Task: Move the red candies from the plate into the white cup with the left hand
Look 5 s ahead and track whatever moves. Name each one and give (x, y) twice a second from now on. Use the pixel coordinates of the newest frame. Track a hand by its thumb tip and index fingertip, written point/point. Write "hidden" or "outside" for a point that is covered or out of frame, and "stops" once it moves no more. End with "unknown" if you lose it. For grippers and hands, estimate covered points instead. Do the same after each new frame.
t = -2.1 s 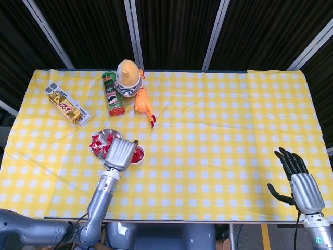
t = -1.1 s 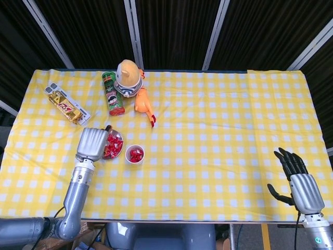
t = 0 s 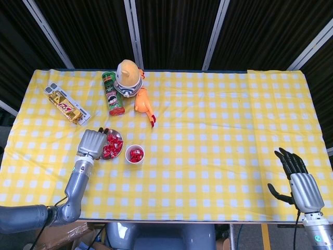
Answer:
handful of red wrapped candies: (108, 145) (108, 145) (107, 148) (105, 147) hidden hidden (102, 142) hidden hidden hidden (135, 153)
left robot hand: (103, 145)/(107, 131) (107, 150)/(111, 137) (110, 153)/(113, 139) (107, 150)/(110, 140) (107, 149)/(109, 141) (104, 147)/(107, 139) (106, 144)/(110, 134) (119, 146)/(124, 135) (134, 152)/(140, 142) (136, 152)/(143, 141) (132, 154)/(140, 138)

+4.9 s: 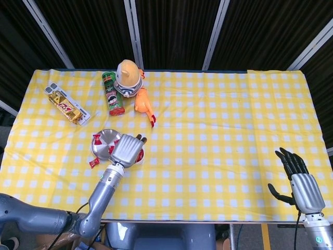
red wrapped candy: (94, 163) hidden (94, 163) (94, 163) (96, 163) (96, 163) (95, 163) (94, 164) (96, 166) (101, 166) (113, 158)
left robot hand: (136, 154)/(145, 140) (115, 156)/(123, 134) (91, 167)/(99, 143) (88, 170)/(95, 151) (91, 172)/(98, 153) (93, 171)/(99, 154) (91, 170)/(97, 155) (90, 170)/(95, 157) (93, 171)/(97, 161) (98, 170)/(103, 161) (109, 164)/(115, 151)

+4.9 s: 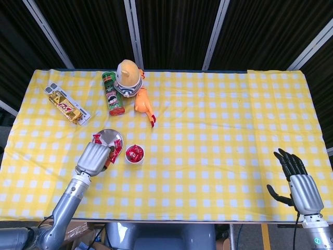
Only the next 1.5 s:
red wrapped candy: (110, 159) (125, 155) (127, 154) (130, 154)
left robot hand: (106, 165)/(112, 153) (123, 161)/(130, 145) (125, 160)/(132, 141) (126, 159)/(135, 138)

